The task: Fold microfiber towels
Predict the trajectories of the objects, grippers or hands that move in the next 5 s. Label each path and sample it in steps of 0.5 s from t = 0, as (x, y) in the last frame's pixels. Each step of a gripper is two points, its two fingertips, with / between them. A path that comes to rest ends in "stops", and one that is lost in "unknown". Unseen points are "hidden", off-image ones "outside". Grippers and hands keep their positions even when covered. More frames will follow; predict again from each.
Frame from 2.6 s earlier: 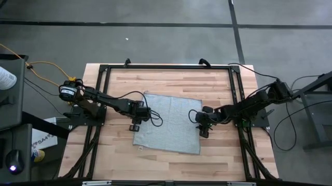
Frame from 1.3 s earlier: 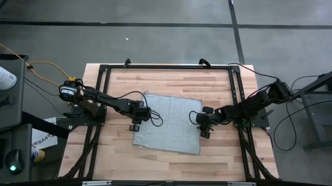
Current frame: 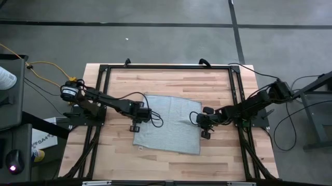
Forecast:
light blue microfiber towel: (169, 124) (169, 120) (169, 116) (171, 112) (172, 108) (172, 106) (170, 110) (169, 128) (170, 142) (170, 137) (170, 131)
robot's left gripper: (140, 119)/(140, 119) (140, 114)/(140, 114) (142, 107)/(142, 107) (140, 100)/(140, 100) (140, 95)/(140, 95) (140, 94)/(140, 94) (135, 103)/(135, 103) (134, 121)/(134, 121) (133, 141)/(133, 141) (137, 126)/(137, 126) (139, 115)/(139, 115)
robot's right gripper: (199, 125)/(199, 125) (198, 119)/(198, 119) (198, 113)/(198, 113) (198, 106)/(199, 106) (201, 102)/(201, 102) (203, 98)/(203, 98) (203, 104)/(203, 104) (203, 124)/(203, 124) (206, 137)/(206, 137) (205, 127)/(205, 127) (202, 119)/(202, 119)

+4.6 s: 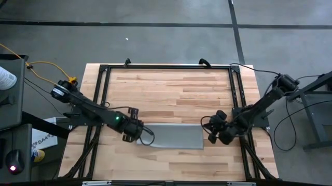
light blue microfiber towel: (170, 136) (170, 129) (170, 127) (170, 125) (170, 124) (170, 123) (171, 122) stops
robot's left gripper: (137, 124)/(137, 124) (139, 114)/(139, 114) (140, 112)/(140, 112) (140, 109)/(140, 109) (140, 110)/(140, 110) (140, 112)/(140, 112) (140, 107)/(140, 107) (141, 106)/(141, 108) (141, 104)/(141, 106) (140, 103)/(140, 105) (140, 101)/(140, 104)
robot's right gripper: (204, 125)/(204, 125) (202, 117)/(202, 117) (202, 114)/(202, 114) (202, 111)/(202, 111) (202, 111)/(202, 111) (202, 112)/(202, 112) (202, 109)/(202, 109) (200, 107)/(201, 106) (199, 106)/(200, 104) stops

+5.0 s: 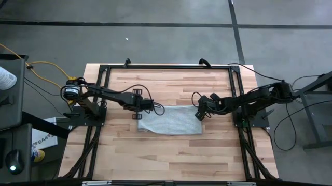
robot's left gripper: (140, 101)/(140, 104) (143, 104)/(143, 106) (145, 111)/(146, 114) (145, 121)/(145, 124) (144, 124)/(144, 127) (144, 124)/(144, 127) (145, 122)/(145, 124) (141, 111)/(141, 114) (143, 105)/(143, 107) stops
robot's right gripper: (198, 107)/(201, 104) (198, 107)/(201, 104) (191, 111)/(194, 107) (190, 123)/(191, 119) (190, 133)/(191, 128) (190, 129)/(191, 124) (194, 120)/(197, 117) (193, 114)/(196, 110) (194, 108)/(197, 104) (197, 106)/(199, 103) (200, 109)/(203, 105)

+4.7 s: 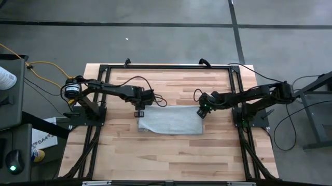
light blue microfiber towel: (171, 119) (171, 120) (171, 120) (171, 120) (171, 120) (171, 120) (171, 120) (171, 114) (171, 107) (172, 103) (174, 96)
robot's left gripper: (143, 103)/(143, 106) (143, 105)/(143, 107) (144, 105)/(144, 107) (140, 103)/(141, 106) (141, 107)/(141, 109) (141, 110)/(141, 110) (141, 110)/(141, 110) (141, 104)/(141, 104) (141, 93)/(141, 93) (143, 90)/(143, 90) (143, 82)/(143, 82)
robot's right gripper: (200, 107)/(204, 103) (200, 109)/(203, 106) (199, 110)/(202, 107) (199, 110)/(202, 107) (199, 111)/(202, 107) (199, 112)/(201, 109) (200, 111)/(200, 111) (197, 105)/(197, 105) (196, 95)/(196, 95) (197, 93)/(197, 93) (200, 90)/(200, 90)

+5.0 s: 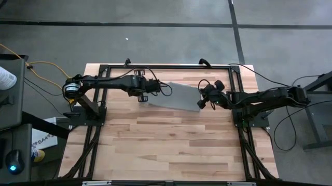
light blue microfiber towel: (174, 96) (174, 91) (172, 94) (172, 114) (172, 119) (172, 123) (173, 127) stops
robot's left gripper: (143, 82)/(143, 82) (140, 74)/(140, 74) (143, 94)/(143, 94) (135, 118)/(135, 118) (137, 123)/(137, 123) (137, 128)/(137, 128) (139, 134)/(139, 134) (143, 137)/(143, 137) (142, 136)/(142, 138) stops
robot's right gripper: (200, 90)/(200, 90) (201, 86)/(201, 86) (197, 102)/(197, 102) (203, 120)/(203, 120) (204, 131)/(204, 131) (202, 139)/(202, 139) (204, 140)/(204, 140) (204, 136)/(204, 136) (204, 137)/(205, 136) stops

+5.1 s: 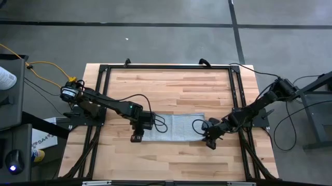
robot's left gripper: (143, 134)/(143, 137) (150, 130)/(149, 132) (155, 129)/(155, 131) (156, 133)/(156, 135) (154, 137)/(154, 139) (151, 130)/(151, 133) (151, 118)/(151, 120) (156, 111)/(156, 113) (163, 126)/(163, 128) (165, 135)/(164, 137) (164, 135)/(163, 138)
robot's right gripper: (202, 140)/(203, 136) (198, 134)/(199, 130) (197, 127)/(197, 125) (198, 122)/(198, 122) (198, 120)/(198, 120) (196, 126)/(196, 126) (197, 136)/(197, 136) (194, 137)/(194, 137) (192, 129)/(192, 129) (197, 138)/(197, 138) (192, 143)/(192, 143)

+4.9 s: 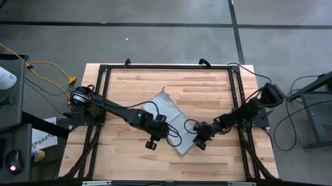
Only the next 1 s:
robot's left gripper: (164, 135)/(164, 138) (164, 136)/(163, 138) (160, 141)/(160, 143)
robot's right gripper: (194, 141)/(194, 141) (182, 146)/(182, 146) (179, 142)/(179, 142)

